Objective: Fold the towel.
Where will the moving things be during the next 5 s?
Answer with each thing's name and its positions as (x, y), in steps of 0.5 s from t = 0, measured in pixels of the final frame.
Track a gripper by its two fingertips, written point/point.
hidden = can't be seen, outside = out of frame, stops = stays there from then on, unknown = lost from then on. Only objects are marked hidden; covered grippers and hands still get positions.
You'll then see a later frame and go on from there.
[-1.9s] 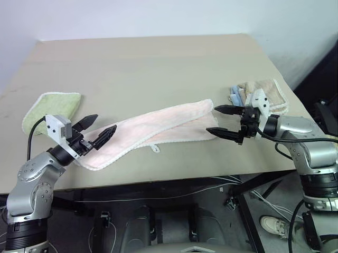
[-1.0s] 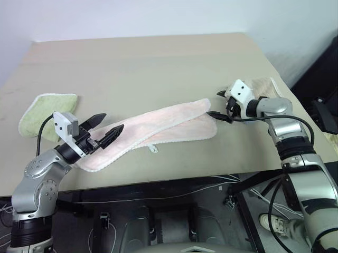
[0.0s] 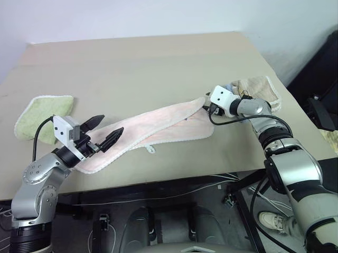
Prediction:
pink towel: (144, 132) (143, 132) (148, 119) (147, 118) (145, 117) (145, 115) (138, 109) (135, 58) (139, 95) (130, 125) (133, 135)
left gripper: (105, 115)/(124, 128) (98, 116)/(119, 130) (99, 138)/(117, 155) (104, 145)/(117, 162) (108, 153)/(117, 169) (107, 159)/(111, 165) (76, 108)/(77, 110) (50, 42)/(51, 44) (62, 95)/(63, 97) (56, 139)/(57, 141) (62, 161)/(64, 162)
right gripper: (205, 94)/(200, 106) (202, 101)/(202, 103) (210, 54)/(209, 57) (208, 50)/(207, 53) (207, 45)/(206, 49) (208, 44)/(207, 48) (219, 40)/(218, 44) (228, 21)/(226, 24) (228, 85)/(227, 87) (236, 131)/(236, 133) (232, 136)/(232, 140)

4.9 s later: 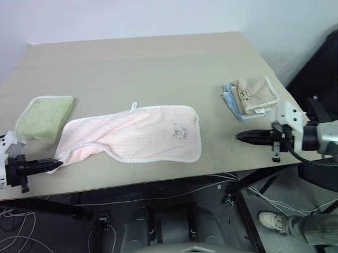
pink towel: (133, 135) (133, 135) (133, 135) (131, 135) (131, 133) (137, 150) (132, 145) (132, 140) stops
left gripper: (62, 162)/(63, 163) (65, 157)/(67, 158) (68, 152)/(70, 153) (67, 153)/(69, 154) (66, 153)/(67, 154) (52, 178)/(54, 180) (52, 154)/(53, 156) (62, 137)/(63, 138) (61, 133)/(71, 140) (70, 128)/(84, 140) (96, 131)/(108, 145)
right gripper: (237, 135)/(236, 137) (215, 142)/(214, 152) (193, 150)/(191, 168) (187, 153)/(186, 159) (206, 137)/(205, 140) (223, 162)/(222, 168) (217, 133)/(214, 138) (204, 117)/(202, 121) (200, 111)/(196, 120) (209, 120)/(203, 128) (211, 132)/(209, 138)

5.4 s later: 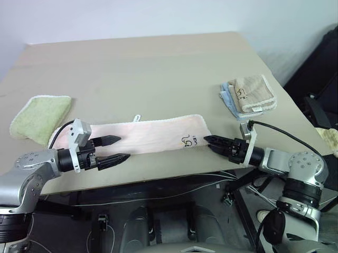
pink towel: (132, 138) (142, 140) (155, 141) (163, 143) (152, 143) (144, 143) (138, 144) stops
left gripper: (121, 138)/(130, 155) (126, 134)/(135, 151) (130, 132)/(140, 149) (134, 130)/(144, 147) (131, 131)/(140, 148) (127, 135)/(137, 152) (126, 138)/(135, 155) (126, 136)/(135, 153) (130, 121)/(138, 138) (153, 129)/(158, 139) (177, 138)/(178, 140)
right gripper: (203, 138)/(208, 145) (214, 136)/(218, 143) (229, 137)/(233, 142) (237, 138)/(238, 141) (213, 136)/(210, 138) (189, 135)/(186, 137) (167, 150)/(165, 153) (167, 150)/(165, 159) (173, 137)/(172, 148) (173, 129)/(172, 136) (173, 122)/(172, 123)

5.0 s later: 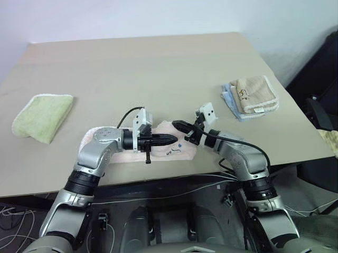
pink towel: (138, 144) (137, 146) (136, 147) (136, 147) (137, 146) (137, 146) (137, 146) (149, 143) (159, 140) (166, 139) (168, 140)
left gripper: (177, 138)/(178, 140) (168, 129)/(171, 133) (136, 122)/(143, 129) (89, 142)/(95, 147) (80, 162)/(78, 167) (87, 154)/(82, 165) (92, 152)/(88, 162) (119, 141)/(117, 147) (149, 135)/(147, 137) (176, 138)/(174, 140) (181, 144)/(183, 148)
right gripper: (173, 122)/(172, 123) (172, 127)/(168, 132) (171, 124)/(165, 137) (167, 121)/(161, 142) (163, 122)/(157, 144) (163, 120)/(157, 142) (165, 117)/(158, 138) (179, 103)/(170, 122) (197, 92)/(185, 108) (215, 87)/(199, 101) (220, 87)/(203, 100)

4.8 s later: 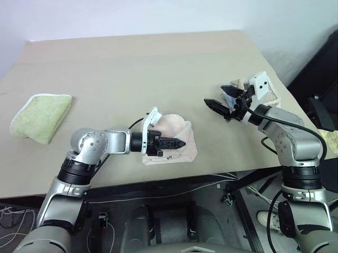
left gripper: (186, 143)/(184, 145) (174, 146)/(180, 154) (139, 142)/(147, 157) (136, 113)/(139, 118) (168, 127)/(169, 128) (179, 138)/(180, 140) (177, 138)/(177, 139) (170, 142)/(171, 144) (167, 135)/(170, 145) (146, 118)/(153, 135) (154, 142)/(153, 148)
right gripper: (220, 86)/(204, 100) (219, 87)/(202, 100) (213, 89)/(198, 100) (190, 96)/(186, 100) (175, 119)/(173, 121) (175, 132)/(174, 134) (175, 135)/(174, 136) (174, 139)/(172, 142) (174, 137)/(172, 145) (179, 124)/(174, 143) (183, 124)/(176, 141)

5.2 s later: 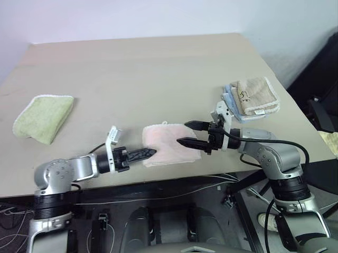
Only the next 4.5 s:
pink towel: (171, 144) (175, 144) (179, 143) (185, 143) (187, 144) (187, 145) (168, 135) (132, 114) (76, 95) (31, 89)
left gripper: (157, 151)/(153, 154) (159, 147)/(154, 152) (159, 144)/(153, 151) (171, 141)/(164, 148) (179, 144)/(174, 148) (176, 150)/(174, 151) (157, 138)/(155, 140) (123, 113)/(121, 115) (69, 94)/(67, 97) (26, 88)/(26, 92)
right gripper: (184, 124)/(176, 140) (189, 123)/(180, 139) (194, 123)/(183, 138) (197, 122)/(186, 135) (200, 121)/(188, 133) (202, 120)/(189, 132) (203, 114)/(190, 125) (201, 108)/(188, 117) (195, 108)/(183, 118) (191, 109)/(179, 120)

